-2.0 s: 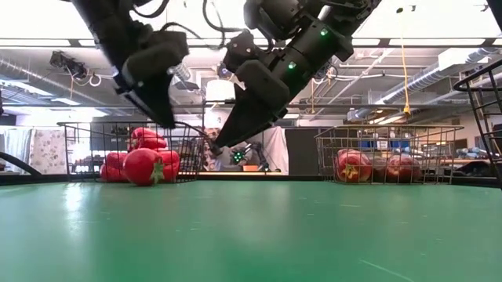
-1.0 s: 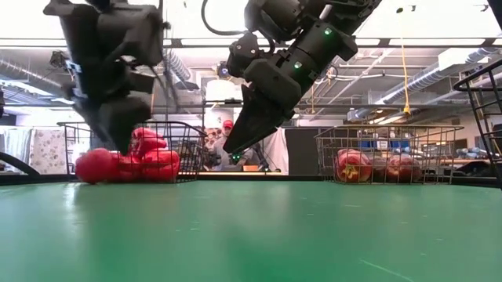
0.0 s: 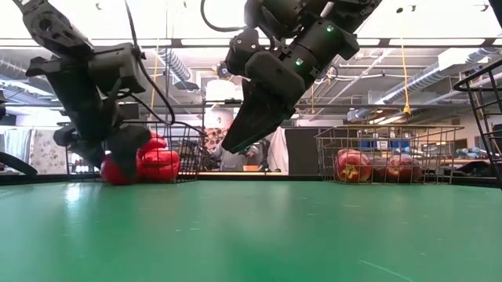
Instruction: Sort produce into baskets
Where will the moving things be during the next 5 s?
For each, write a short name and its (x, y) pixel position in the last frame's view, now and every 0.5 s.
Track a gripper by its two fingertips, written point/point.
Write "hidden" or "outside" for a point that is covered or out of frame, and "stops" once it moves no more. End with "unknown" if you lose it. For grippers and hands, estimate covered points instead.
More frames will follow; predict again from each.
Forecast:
red tomato: (118, 168) (144, 161) (183, 117) (202, 80) (225, 61) (237, 48) (241, 43) (242, 39) (242, 42) (248, 49) (332, 48)
robot's left gripper: (109, 171)/(134, 176) (124, 171)/(144, 173) (181, 135)/(191, 125) (209, 93)/(207, 63) (230, 90)/(225, 47) (250, 71)/(241, 20) (252, 72)/(246, 24) (253, 67)/(242, 11) (255, 69)/(248, 16) (250, 77)/(233, 15) (217, 132)/(208, 87)
robot's right gripper: (225, 144)/(231, 150) (227, 143)/(238, 147) (237, 65)/(239, 87) (225, 38)/(229, 37) (240, 44)/(221, 32) (250, 50)/(230, 42) (246, 51)/(234, 43) (249, 46)/(238, 40) (248, 46)/(237, 40) (252, 53)/(241, 49) (339, 47)/(312, 60)

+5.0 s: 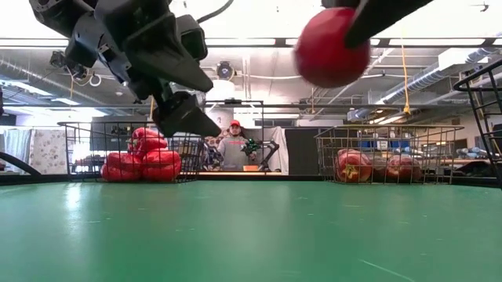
red tomato: (332, 48) (457, 2) hidden hidden hidden hidden hidden hidden hidden hidden hidden
robot's left gripper: (217, 132)/(208, 87) (235, 92)/(227, 46) (226, 50)/outside (193, 8)/outside outside (82, 48)/outside outside outside outside outside outside
robot's right gripper: (339, 47)/(312, 60) outside/(431, 5) outside outside outside outside outside (327, 18)/(329, 36) outside/(334, 28) outside/(332, 26) outside/(325, 22)

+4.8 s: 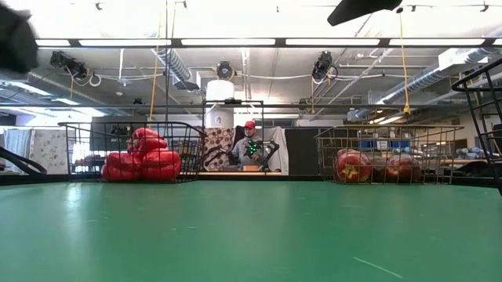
red tomato: hidden hidden hidden hidden (2, 160) (28, 150) (134, 53) (200, 30) (251, 29) (292, 29) (314, 31)
robot's left gripper: outside outside outside outside outside outside (148, 83)/(132, 83) (245, 43)/(254, 37) (263, 65)/(280, 67) (291, 52)/(312, 54) (282, 72)/(307, 66)
robot's right gripper: outside/(330, 26) outside/(297, 29) outside/(285, 2) outside/(286, 3) outside/(286, 3) outside/(287, 7) outside/(282, 50) outside/(281, 25) outside/(279, 35) (272, 19)/(286, 50) (280, 39)/(289, 60)

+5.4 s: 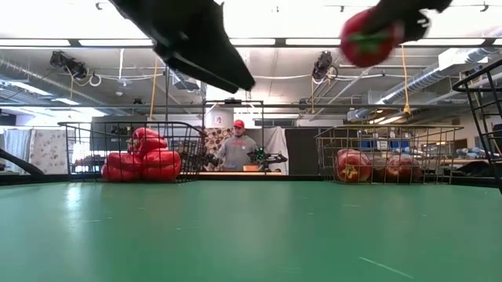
red tomato: (369, 38) (499, 24) hidden hidden hidden hidden hidden hidden hidden hidden hidden
robot's left gripper: (236, 90)/(251, 86) (218, 89)/(215, 86) (230, 82)/(233, 77) (224, 83)/(232, 72) outside (184, 14)/(184, 8) (169, 34)/(169, 34) (130, 55)/(130, 54) (128, 77)/(128, 77) stops
robot's right gripper: (353, 36)/(354, 55) outside outside outside outside outside outside (384, 16)/(384, 17) (383, 53)/(383, 54) (383, 67)/(383, 67) (387, 77)/(387, 77)

